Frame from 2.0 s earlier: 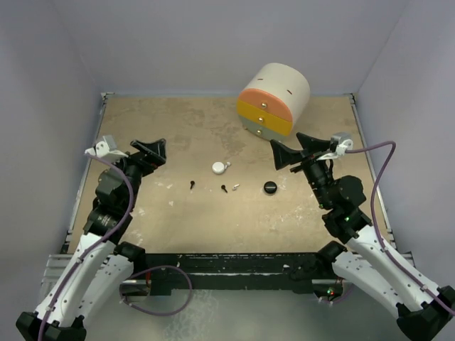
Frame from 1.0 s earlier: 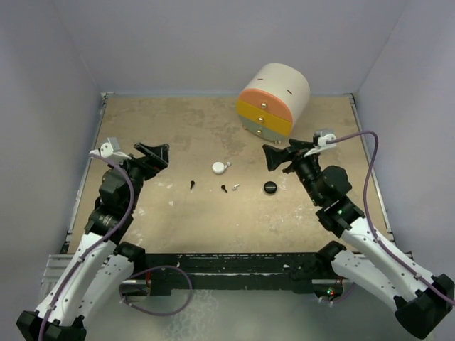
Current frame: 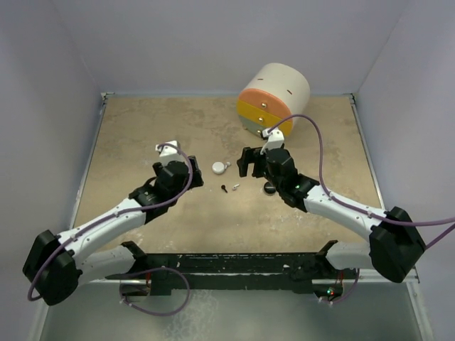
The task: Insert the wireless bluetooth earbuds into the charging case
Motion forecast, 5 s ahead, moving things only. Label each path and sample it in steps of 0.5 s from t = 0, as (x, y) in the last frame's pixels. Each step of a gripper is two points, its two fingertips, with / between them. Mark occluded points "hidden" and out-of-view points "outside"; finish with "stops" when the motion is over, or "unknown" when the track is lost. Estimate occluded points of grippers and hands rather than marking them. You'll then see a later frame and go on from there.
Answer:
robot's left gripper: (177, 175)/(199, 171) (196, 170)/(218, 169) (206, 171)/(227, 173) (208, 170)/(228, 175) (215, 167)/(234, 174) (214, 168)/(232, 175) (198, 169)/(217, 173) (178, 160)/(199, 157) (200, 172)/(219, 176) (213, 166)/(231, 173) (217, 166)/(233, 172)
robot's right gripper: (238, 161)/(261, 157) (241, 156)/(264, 153) (248, 155)/(272, 152) (250, 158)/(274, 155) (251, 158)/(275, 155) (252, 159)/(276, 156) (248, 164)/(272, 160) (229, 172)/(251, 167) (237, 156)/(261, 153) (243, 159)/(267, 156) (245, 158)/(269, 156)

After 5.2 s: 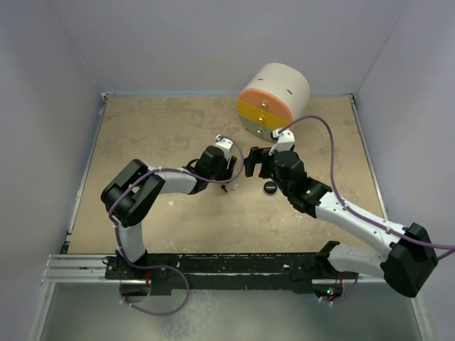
robot's left gripper: (218, 167)/(232, 173) (216, 170)/(226, 174) (215, 164)/(225, 170) (221, 176)/(231, 183) (225, 175)/(234, 184) (232, 176)/(240, 185) (230, 175)/(239, 184) stops
robot's right gripper: (245, 159)/(269, 156) (246, 160)/(270, 157) (242, 162)/(258, 159) (237, 168)/(247, 164) (235, 177)/(242, 173) (235, 178)/(239, 176) (237, 176)/(237, 176) (234, 178)/(239, 176) (233, 179)/(235, 177) stops

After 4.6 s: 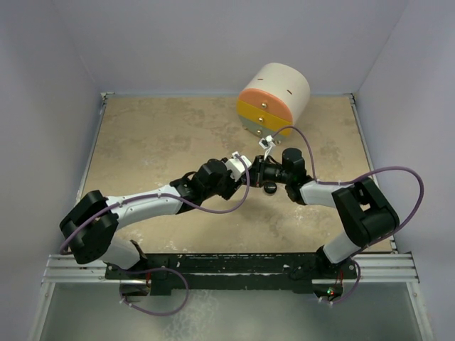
robot's left gripper: (230, 176)/(238, 186) (225, 173)/(238, 186) (202, 170)/(217, 176) (217, 171)/(231, 171) (219, 170)/(231, 168) (224, 169)/(235, 167) (226, 168)/(235, 166) (224, 172)/(233, 169) (225, 174)/(234, 171) (205, 171)/(215, 166) (194, 179)/(205, 175)
robot's right gripper: (234, 180)/(235, 180) (235, 179)/(235, 178) (241, 177)/(242, 176) (241, 174)/(242, 173) (240, 170)/(241, 170) (240, 168)/(241, 168) (240, 169)/(240, 169) (241, 170)/(241, 170) (240, 169)/(241, 168) (239, 170)/(240, 170) (242, 180)/(242, 181)

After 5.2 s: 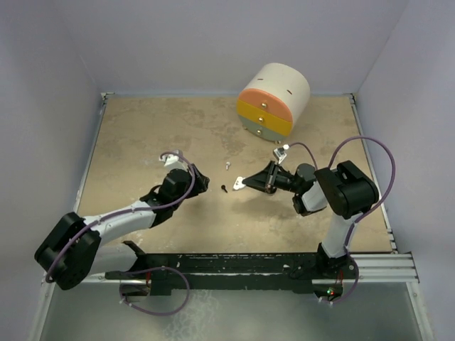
white charging case: (240, 183) (246, 183) (251, 184) (252, 185) (252, 185) (252, 186) (252, 186) (252, 188) (252, 186) stops
white earbud: (228, 166) hidden hidden hidden hidden hidden hidden hidden (232, 158) (237, 161) (240, 162)
robot's left gripper: (196, 182)/(208, 179) (208, 175)/(221, 173) (215, 168)/(227, 168) (215, 167)/(226, 169) (221, 165)/(231, 167) (224, 164)/(230, 165) (226, 164)/(229, 164) (225, 165)/(226, 165) (233, 159)/(234, 159) (238, 160)/(239, 161) (243, 161)/(244, 161)
robot's right gripper: (243, 181)/(243, 181) (252, 181)/(252, 181) (255, 182)/(255, 182) (255, 183)/(255, 183) (255, 183)/(255, 183) (255, 183)/(256, 184) (255, 184)/(255, 185) (255, 185)/(255, 185) (255, 184)/(255, 184) (255, 180)/(255, 181) (255, 179)/(255, 179)

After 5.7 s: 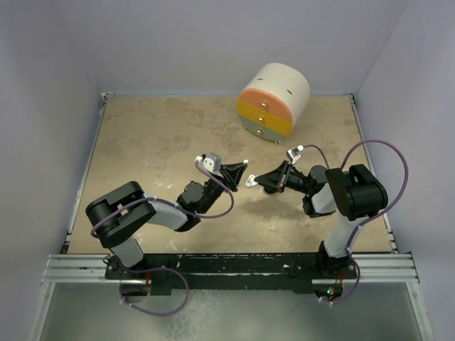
white earbud: (245, 163) (250, 177) stops
robot's left gripper: (245, 164)/(246, 164) (250, 178)/(251, 179) stops

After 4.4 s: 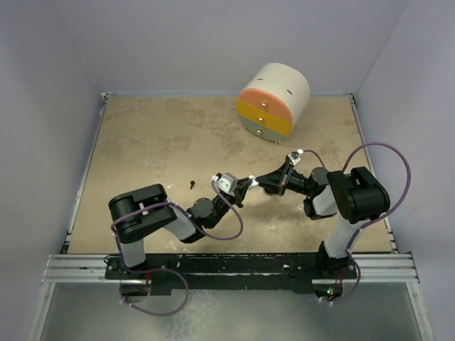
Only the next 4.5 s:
robot's left gripper: (251, 178)/(252, 179) (251, 178)/(252, 179) (250, 178)/(252, 179) (249, 180)/(251, 181) (249, 181)/(251, 182) (249, 182)/(250, 183) (249, 182)/(251, 184) (236, 182)/(239, 184) (227, 158)/(247, 165) (230, 154)/(252, 158)

